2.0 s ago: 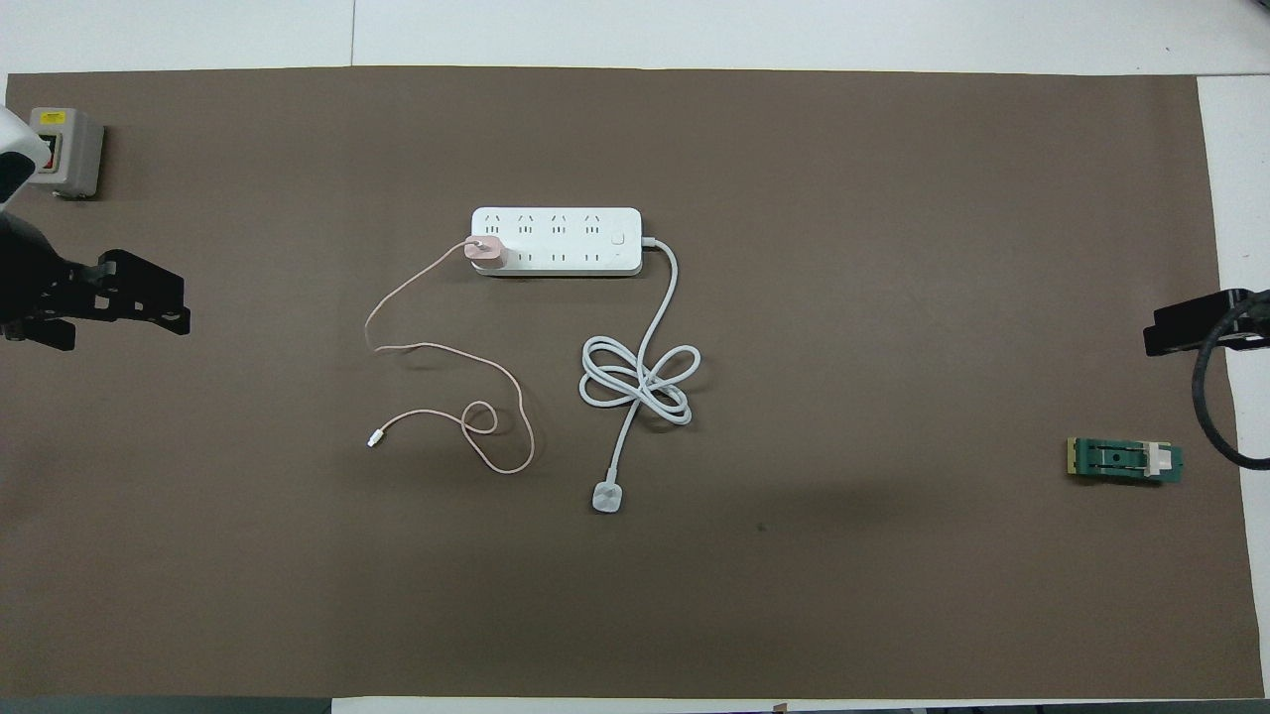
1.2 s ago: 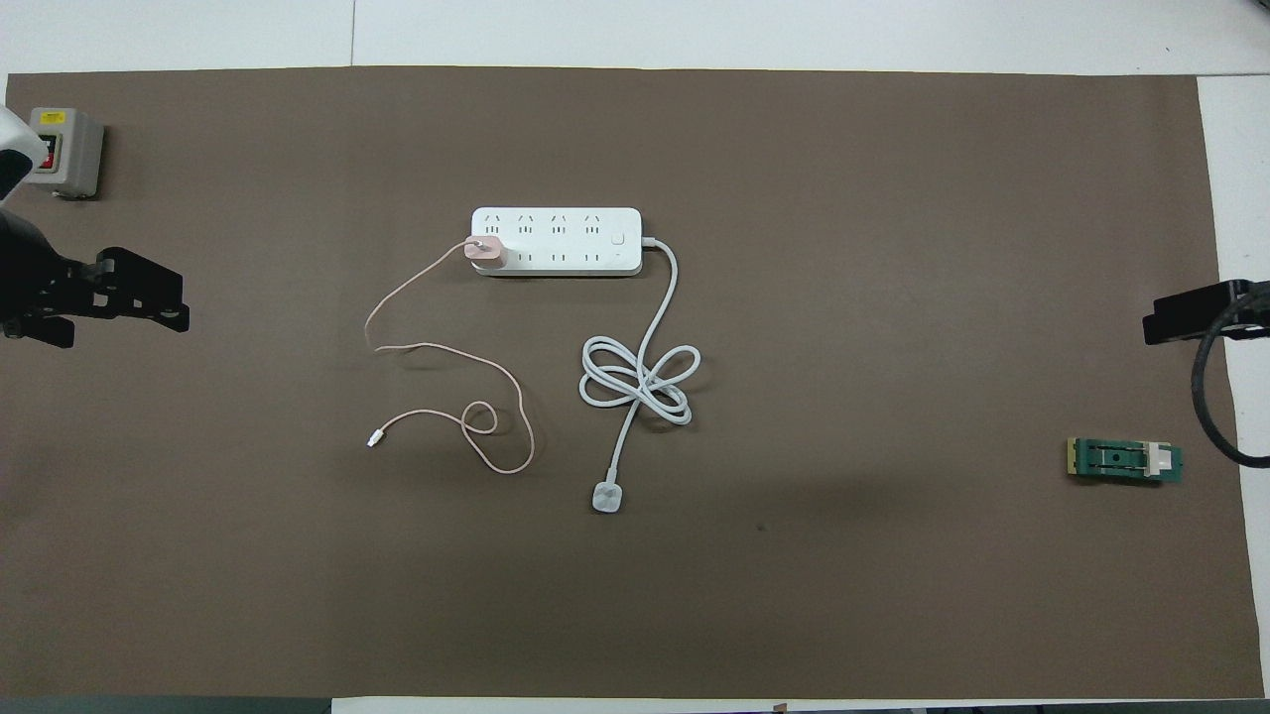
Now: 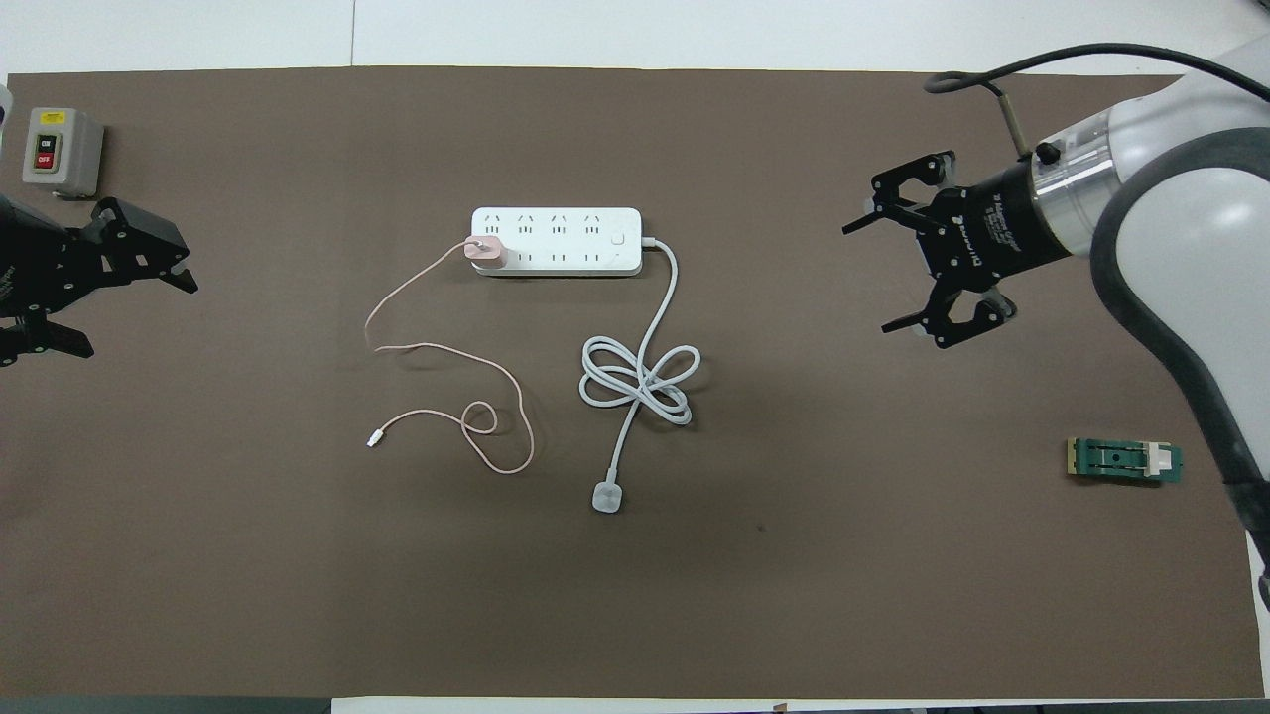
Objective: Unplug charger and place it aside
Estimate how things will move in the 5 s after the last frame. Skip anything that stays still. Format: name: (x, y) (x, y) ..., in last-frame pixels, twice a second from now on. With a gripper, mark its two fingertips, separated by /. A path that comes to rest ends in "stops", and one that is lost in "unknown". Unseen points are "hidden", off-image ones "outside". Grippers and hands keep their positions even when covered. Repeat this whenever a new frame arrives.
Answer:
robot's left gripper: (187, 279)/(93, 344) (222, 246)/(172, 340) (301, 198)/(295, 290) (381, 190)/(390, 271) (430, 186)/(445, 259) (438, 189)/(456, 258) (464, 205)/(479, 272) (469, 209)/(484, 274) (471, 218)/(485, 282) (478, 223)/(490, 280) (482, 230)/(491, 277)
robot's right gripper: (879, 320)/(844, 231) (777, 306)/(759, 226) (686, 304)/(673, 231) (628, 284)/(619, 214) (605, 272)/(599, 207) (597, 273)/(591, 208) stops

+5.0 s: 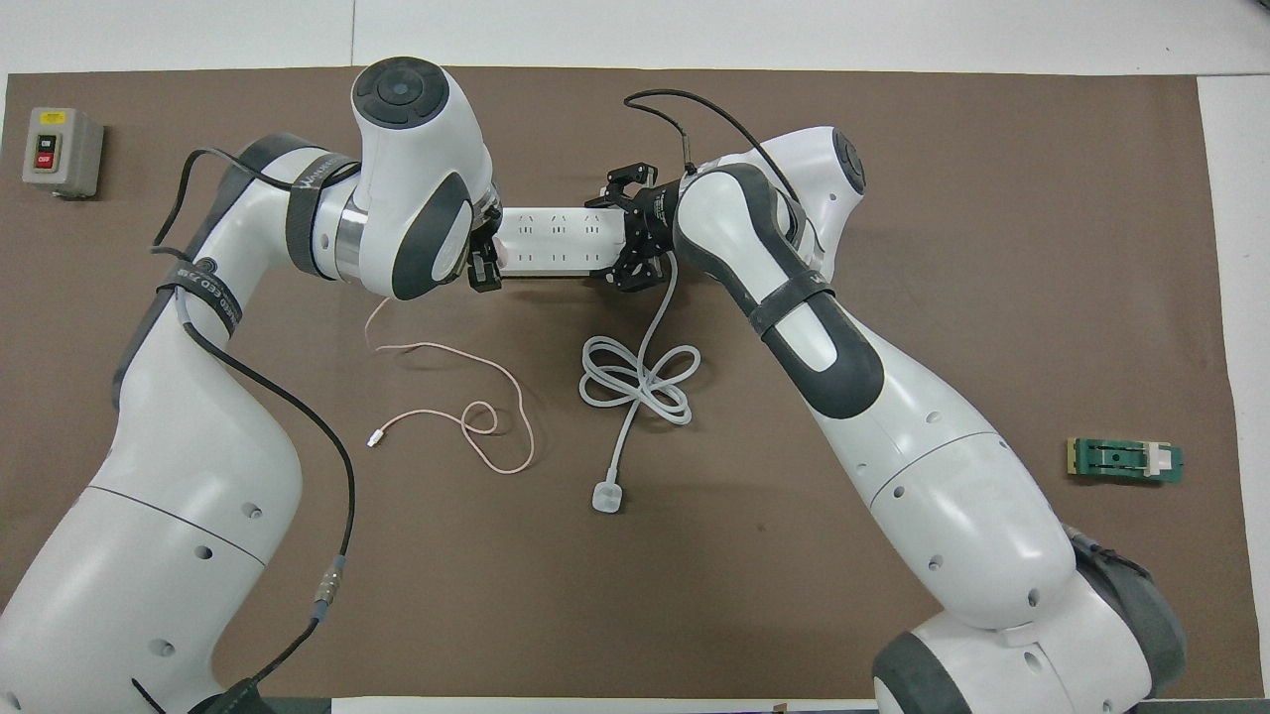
pink charger with cable: (484, 250) (486, 250) (486, 250) (486, 250) (483, 248) (462, 237) (383, 212) (255, 220) (173, 248) (172, 294) (242, 359)
robot's left gripper: (482, 230)/(491, 277) (486, 243)/(490, 264) (486, 243)/(489, 264) (486, 242)/(489, 264) (486, 242)/(489, 263) (456, 226)/(459, 249) (384, 206)/(386, 231) (262, 212)/(258, 238) (176, 239)/(164, 264) (197, 305)/(176, 324) (231, 338)/(178, 368)
robot's right gripper: (595, 272)/(589, 210) (595, 271)/(589, 210) (595, 271)/(589, 210) (595, 271)/(589, 210) (595, 271)/(590, 210) (595, 271)/(589, 210) (595, 271)/(589, 210) (595, 271)/(589, 210) (591, 269)/(586, 203) (603, 244)/(600, 172) (695, 217)/(688, 135)

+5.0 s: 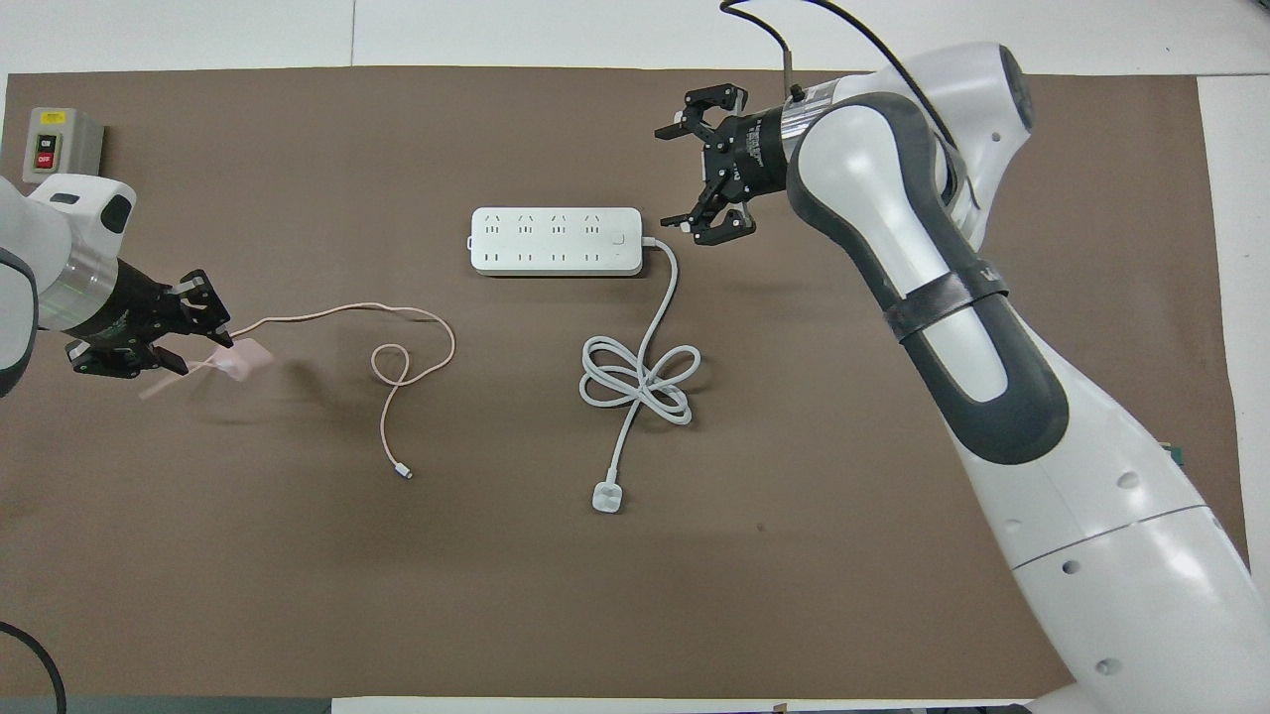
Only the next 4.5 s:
pink charger with cable: (242, 359) (250, 411) stops
robot's left gripper: (231, 338)/(178, 368) (213, 314)/(132, 358) (161, 303)/(67, 350) (126, 343)/(13, 374) (133, 340)/(16, 358) (167, 327)/(56, 341) (168, 304)/(60, 319) stops
robot's right gripper: (695, 217)/(688, 135) (819, 231)/(776, 154) (979, 217)/(902, 173) (1112, 213)/(1014, 204) (1234, 249)/(1126, 253) outside/(1214, 332) outside/(1212, 355) outside/(1175, 329) (1268, 318)/(1151, 325) (1264, 319)/(1146, 327)

